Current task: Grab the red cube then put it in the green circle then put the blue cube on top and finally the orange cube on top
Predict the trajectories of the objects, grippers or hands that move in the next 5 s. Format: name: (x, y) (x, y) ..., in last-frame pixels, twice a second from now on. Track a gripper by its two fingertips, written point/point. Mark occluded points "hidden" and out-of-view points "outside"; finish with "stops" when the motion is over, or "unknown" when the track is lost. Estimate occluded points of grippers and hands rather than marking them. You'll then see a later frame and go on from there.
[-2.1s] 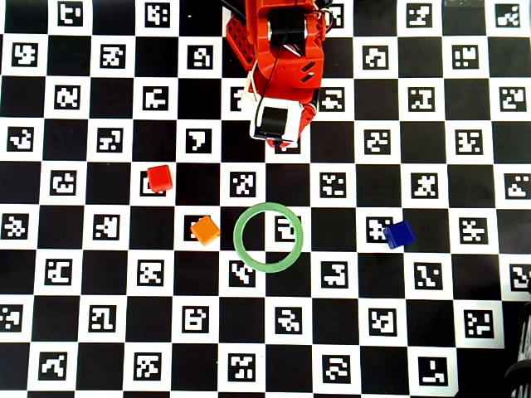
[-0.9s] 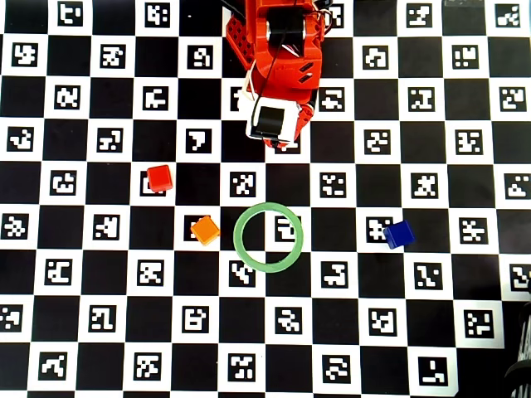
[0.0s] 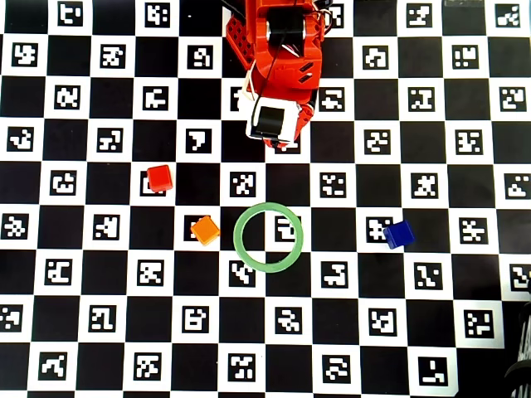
red robot gripper: (281, 146)/(274, 146) (282, 147)/(275, 147) (284, 137)/(277, 135) (259, 147)/(254, 133) (216, 176)/(215, 143) (178, 198)/(180, 151) (158, 200)/(161, 152) (157, 206)/(158, 157) (159, 211)/(158, 162) (159, 218)/(157, 166) (159, 220)/(157, 168)

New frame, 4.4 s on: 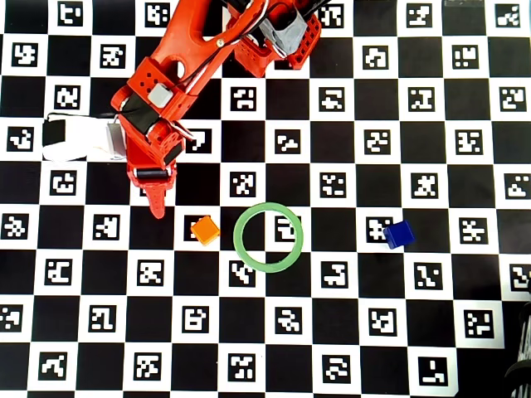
red robot gripper: (158, 217)/(157, 166) (159, 220)/(157, 167) (159, 222)/(157, 169) (161, 224)/(157, 170) (164, 222)/(157, 170) (166, 220)/(158, 169) (163, 197)/(158, 168) (162, 187)/(158, 164) (174, 187)/(170, 164) (221, 213)/(219, 189) (267, 239)/(267, 214)

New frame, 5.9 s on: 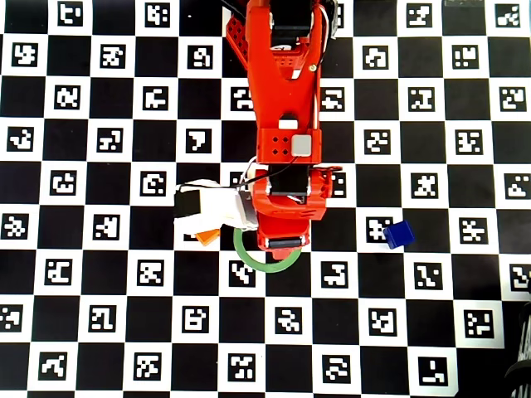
red robot gripper: (282, 250)/(280, 226) (269, 250)/(268, 226) (269, 253)/(267, 230) (268, 254)/(267, 231) (268, 249)/(266, 226) (268, 249)/(266, 227) (267, 250)/(266, 227) (265, 256)/(265, 227) (263, 266)/(264, 226) (260, 276)/(262, 225) (292, 268)/(294, 217)

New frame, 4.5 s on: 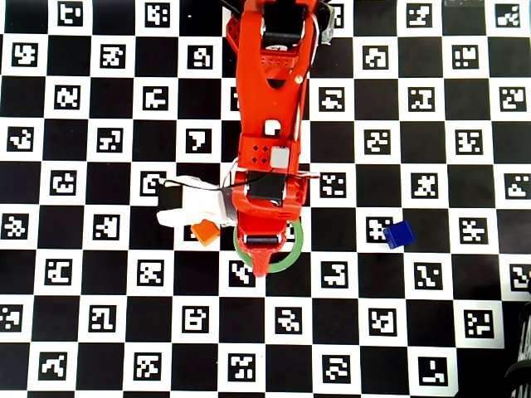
red robot gripper: (260, 276)/(262, 225) (292, 268)/(294, 217) (324, 261)/(325, 209) (382, 258)/(382, 205) (441, 252)/(436, 201) (429, 252)/(429, 207) (414, 258)/(413, 214) (413, 269)/(411, 222) (403, 272)/(402, 225) stops

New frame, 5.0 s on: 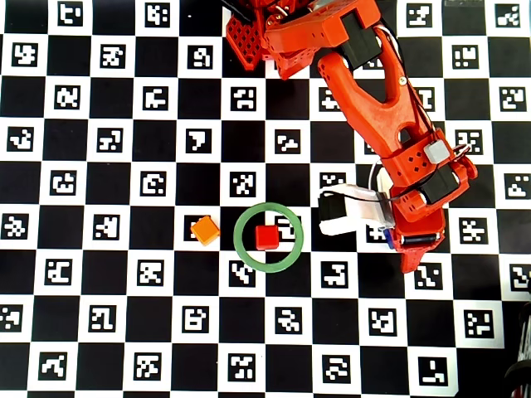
blue cube: (399, 235) (399, 235) (399, 235) (399, 235) (398, 234) (397, 233) (378, 230) hidden hidden hidden hidden
red robot gripper: (406, 272)/(400, 225) (414, 271)/(398, 225) (415, 270)/(396, 224) (417, 268)/(394, 223) (412, 258)/(393, 223) (402, 239)/(391, 218) (387, 240)/(379, 217) (337, 239)/(333, 215) (290, 232)/(290, 207) (278, 238)/(279, 213) (273, 250)/(274, 225)

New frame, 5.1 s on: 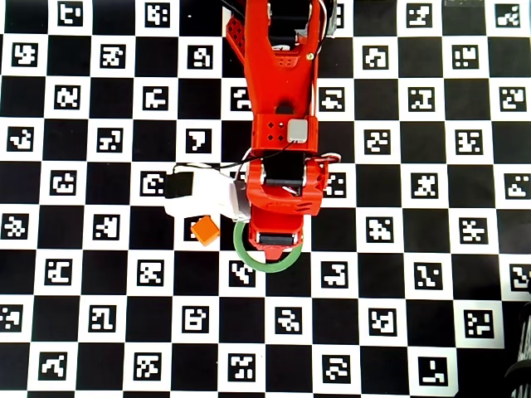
red robot gripper: (272, 252)/(273, 227) (271, 252)/(271, 227) (271, 252)/(271, 227) (270, 252)/(270, 228) (269, 252)/(269, 228) (268, 251)/(268, 227) (268, 249)/(267, 225) (270, 262)/(267, 223) (270, 264)/(267, 220) (266, 258)/(266, 214) (249, 263)/(252, 212)

